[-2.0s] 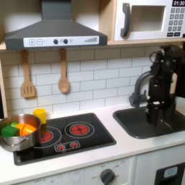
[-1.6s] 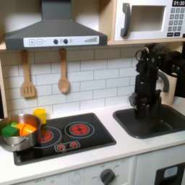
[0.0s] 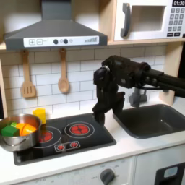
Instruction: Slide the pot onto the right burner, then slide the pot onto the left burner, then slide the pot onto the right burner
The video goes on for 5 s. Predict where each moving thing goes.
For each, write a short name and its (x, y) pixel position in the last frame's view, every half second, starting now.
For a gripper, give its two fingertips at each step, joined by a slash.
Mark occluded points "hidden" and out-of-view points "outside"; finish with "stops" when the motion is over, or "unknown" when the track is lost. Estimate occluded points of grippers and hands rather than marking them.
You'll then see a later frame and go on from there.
gripper: (101, 123)/(114, 114) (90, 123)/(103, 115) (84, 121)/(97, 113) (80, 113)/(92, 105) (70, 112)/(82, 103) (63, 111)/(74, 102) (54, 112)/(65, 103) (45, 114)/(56, 105) (35, 117)/(46, 107) (24, 122)/(34, 111) (22, 129)/(33, 119)

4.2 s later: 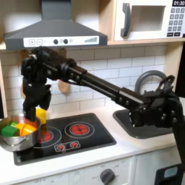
steel pot with toy food: (19, 133) (19, 133) (19, 133) (19, 133) (19, 133) (20, 133) (20, 134) (21, 135) (25, 136) (32, 138) (39, 137)
gripper: (30, 118)/(40, 108) (21, 125)/(32, 115) (25, 133)/(36, 123) (26, 133)/(37, 124) (27, 126)/(40, 117) (25, 126)/(38, 117) (26, 131)/(40, 122) (29, 136)/(44, 128) (37, 135)/(51, 126) (52, 132)/(66, 124) (59, 131)/(73, 124)

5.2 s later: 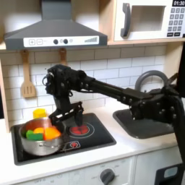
steel pot with toy food: (42, 136) (50, 135) (56, 134) (58, 134) (59, 134) (65, 134) (72, 133) (77, 131) (82, 128) stops
gripper: (62, 131)/(76, 124) (71, 130)/(85, 123) (75, 126)/(80, 124) (76, 123)/(77, 123) (77, 124)/(77, 124) (85, 126)/(85, 126) (91, 126)/(92, 125) (96, 124)/(96, 124) (100, 119)/(100, 119) (99, 120)/(99, 120) (97, 122)/(100, 120)

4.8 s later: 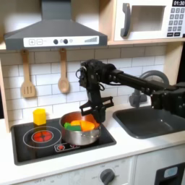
gripper: (98, 121)/(98, 121) (94, 122)/(103, 119) (88, 123)/(102, 117) (86, 120)/(100, 116) (89, 120)/(103, 116) (91, 117)/(106, 113) (93, 114)/(108, 109) (97, 115)/(112, 111) (92, 115)/(108, 110) (88, 113)/(103, 108) (83, 112)/(98, 108)

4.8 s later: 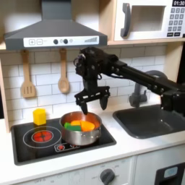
gripper: (85, 112)/(100, 108) (80, 114)/(95, 109) (77, 115)/(91, 111) (74, 118)/(89, 114) (74, 122)/(89, 118) (74, 125)/(89, 121) (71, 125)/(86, 122) (69, 126)/(84, 122) (67, 127)/(81, 123) (69, 128)/(84, 124) (73, 129)/(88, 124)

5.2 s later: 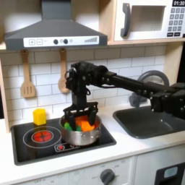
steel pot with toy food: (81, 128) (81, 128) (81, 128) (81, 128) (81, 128) (81, 128) (81, 128) (81, 128) (79, 128) (73, 129) (70, 129)
gripper: (74, 129)/(89, 124) (76, 128)/(85, 126) (81, 127)/(81, 127) (82, 125)/(86, 124) (77, 123)/(92, 119) (75, 124)/(90, 119) (71, 125)/(86, 121) (67, 125)/(81, 121) (63, 125)/(77, 120) (55, 125)/(69, 120) (53, 125)/(67, 119)

